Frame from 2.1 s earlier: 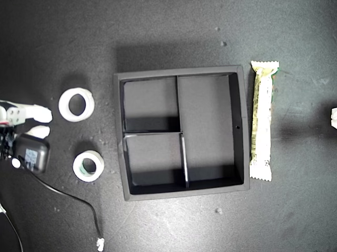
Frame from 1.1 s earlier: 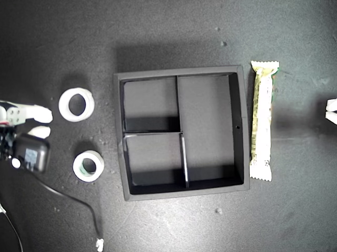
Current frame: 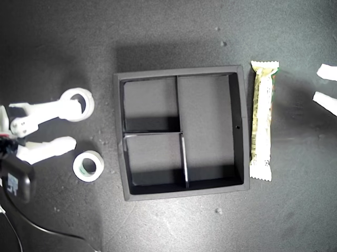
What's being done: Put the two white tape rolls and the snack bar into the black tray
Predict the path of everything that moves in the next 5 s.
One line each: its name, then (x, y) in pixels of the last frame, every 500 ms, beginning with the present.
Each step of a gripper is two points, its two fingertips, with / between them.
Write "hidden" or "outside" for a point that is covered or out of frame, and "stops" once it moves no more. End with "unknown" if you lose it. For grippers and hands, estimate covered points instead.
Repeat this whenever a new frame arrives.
thin white tape roll: (76, 104) (75, 104) (75, 105) (75, 106) (68, 102) (70, 87) (100, 83) (125, 85) (143, 89) (153, 99) (152, 105)
yellow-wrapped snack bar: (262, 121) (262, 121) (262, 121) (262, 121) (262, 121) (262, 121) (262, 121) (266, 120) (278, 123) (259, 144) (221, 154)
robot's left gripper: (76, 136)/(80, 118) (63, 131)/(67, 115) (64, 127)/(70, 110) (66, 129)/(71, 114) (66, 111)/(66, 109) (67, 102)/(68, 101) (95, 97)/(96, 95) (120, 98)/(121, 97) (131, 109)/(132, 108) (139, 117)/(140, 115) (145, 122)/(149, 115)
robot's right gripper: (310, 96)/(312, 84) (309, 101)/(311, 87) (310, 102)/(312, 89) (309, 104)/(311, 91) (324, 109)/(327, 92) (330, 111)/(329, 94) (294, 130)/(279, 124) (269, 126)/(252, 122) (288, 125)/(280, 123) (253, 155)/(245, 154) (235, 171)/(219, 171)

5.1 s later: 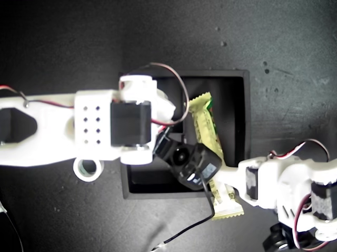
white tape roll with green-printed core: (88, 166) (88, 166) (88, 166) (88, 166) (84, 161) (79, 157) (101, 160) (151, 171) (157, 169) (156, 167) (162, 169)
yellow-wrapped snack bar: (214, 156) (216, 151) (217, 146) (219, 140) stops
robot's left gripper: (140, 122)/(147, 109) (81, 142)/(90, 121) (81, 191)/(88, 175) (85, 194)/(91, 179) (85, 191)/(91, 177) (82, 173)/(83, 170) (91, 176)/(91, 174) (144, 182)/(145, 181) (145, 191)/(156, 175) (66, 156)/(70, 147) (42, 126)/(42, 126)
robot's right gripper: (243, 169)/(222, 169) (278, 110)/(254, 100) outside/(328, 84) outside outside outside (335, 119)/(335, 118) (317, 115)/(317, 114) (317, 112)/(317, 112) (317, 112)/(317, 112) (328, 109)/(328, 108)

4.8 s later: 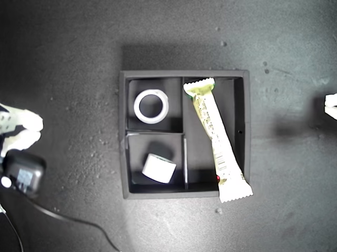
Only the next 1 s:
white tape roll with green-printed core: (159, 168) (166, 171) (166, 171)
robot's left gripper: (37, 131)/(38, 131) (46, 124)/(46, 123) (41, 121)/(41, 121)
robot's right gripper: (324, 109)/(325, 109) (332, 113)/(332, 113) (332, 119)/(332, 119)

